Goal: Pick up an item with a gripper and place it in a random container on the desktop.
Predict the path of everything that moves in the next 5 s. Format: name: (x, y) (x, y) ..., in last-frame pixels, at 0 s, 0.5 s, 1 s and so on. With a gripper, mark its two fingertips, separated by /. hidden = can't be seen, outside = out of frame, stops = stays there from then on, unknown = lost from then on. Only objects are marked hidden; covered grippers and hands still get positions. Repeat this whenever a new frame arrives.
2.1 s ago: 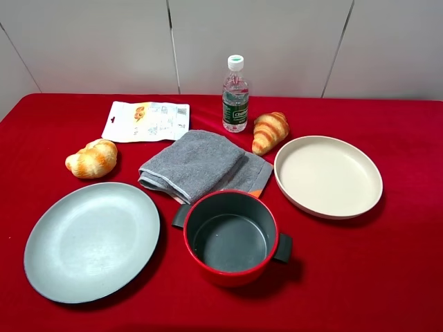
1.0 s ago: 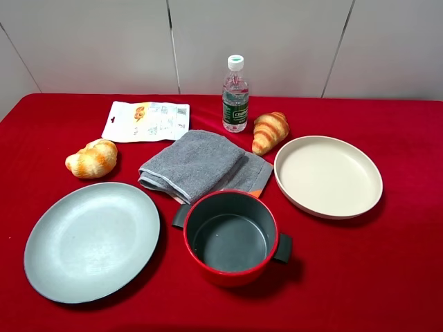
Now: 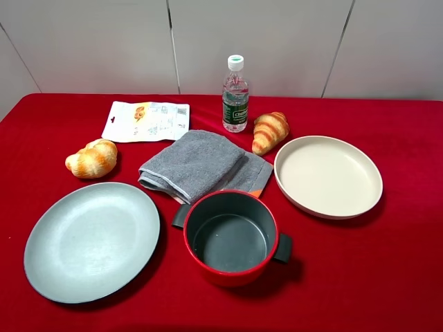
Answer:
black two-finger gripper: outside outside (23, 134)/(0, 125) (58, 133)/(9, 124) (83, 141)/(33, 130) (103, 152)/(58, 140) (122, 164)/(84, 149) (119, 166)/(89, 152) (114, 167)/(92, 153) (110, 169)/(95, 155) (109, 167)/(93, 154)

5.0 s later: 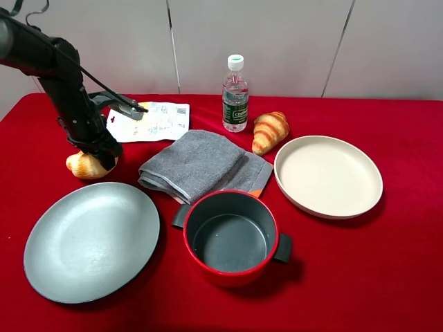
round curled croissant: (93, 160) (82, 143) (69, 131) (89, 135) (116, 142) (158, 150) (193, 167) (219, 185) (233, 209) (233, 223) (226, 229)
black two-finger gripper: (109, 169)/(94, 155) (100, 152)/(84, 139) (89, 140)/(72, 126) (110, 146)/(93, 131) (137, 155)/(120, 138) (179, 164)/(164, 146) (214, 182)/(199, 163) (239, 201)/(225, 181) (252, 224)/(238, 204) (254, 237)/(238, 217) (250, 244)/(231, 222)

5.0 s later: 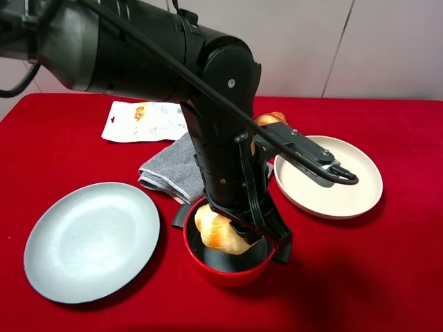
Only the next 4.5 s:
round curled croissant: (226, 229) (226, 232) (226, 241) stops
black two-finger gripper: (249, 243)/(232, 223) (257, 249)/(223, 212) (263, 256)/(213, 203) (251, 237)/(189, 180) (213, 199)/(143, 144) outside outside outside outside outside

